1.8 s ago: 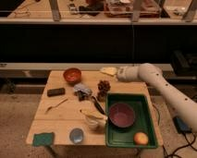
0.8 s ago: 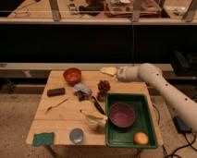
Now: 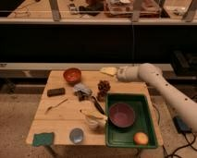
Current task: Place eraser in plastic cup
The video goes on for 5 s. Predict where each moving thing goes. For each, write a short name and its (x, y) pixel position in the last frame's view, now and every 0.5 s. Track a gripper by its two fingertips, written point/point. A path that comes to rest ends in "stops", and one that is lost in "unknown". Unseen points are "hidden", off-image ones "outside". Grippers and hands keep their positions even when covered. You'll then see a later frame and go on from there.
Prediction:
robot's right gripper: (114, 79)/(101, 71) (114, 79)/(101, 71) (114, 79)/(101, 71) (114, 79)/(101, 71) (113, 77)/(100, 70) (99, 67)/(83, 71) (87, 63)/(75, 79) (81, 62)/(74, 83) (81, 58)/(76, 80) (63, 49)/(62, 71) (41, 58)/(46, 79)

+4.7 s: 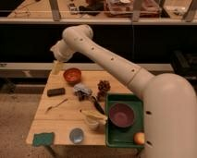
dark rectangular eraser: (56, 92) (56, 92) (56, 92) (56, 92) (56, 92) (56, 92) (56, 92) (56, 92) (55, 91) (57, 84) (67, 92)
robot's right gripper: (54, 51)/(55, 72) (38, 66)/(43, 85) (41, 76)/(43, 94) (48, 77)/(47, 95) (52, 81)/(49, 98) (52, 82)/(51, 97) (53, 82)/(53, 98) (54, 88)/(55, 96) (55, 89)/(55, 94) (56, 82)/(56, 87) (66, 90)/(67, 96)

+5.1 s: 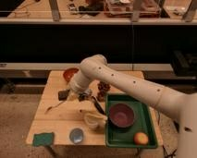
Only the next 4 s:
dark rectangular eraser: (69, 94) (78, 112) (80, 116) (77, 126) (76, 130) (75, 132) (74, 134) (75, 136) (76, 139)
robot's right gripper: (69, 93)/(69, 99) (80, 110)/(81, 119) (81, 114)/(82, 123) (77, 122)/(78, 131) (74, 131)/(76, 140) (73, 131)/(74, 139) (72, 128)/(74, 142) (73, 125)/(76, 146) (73, 123)/(76, 146)

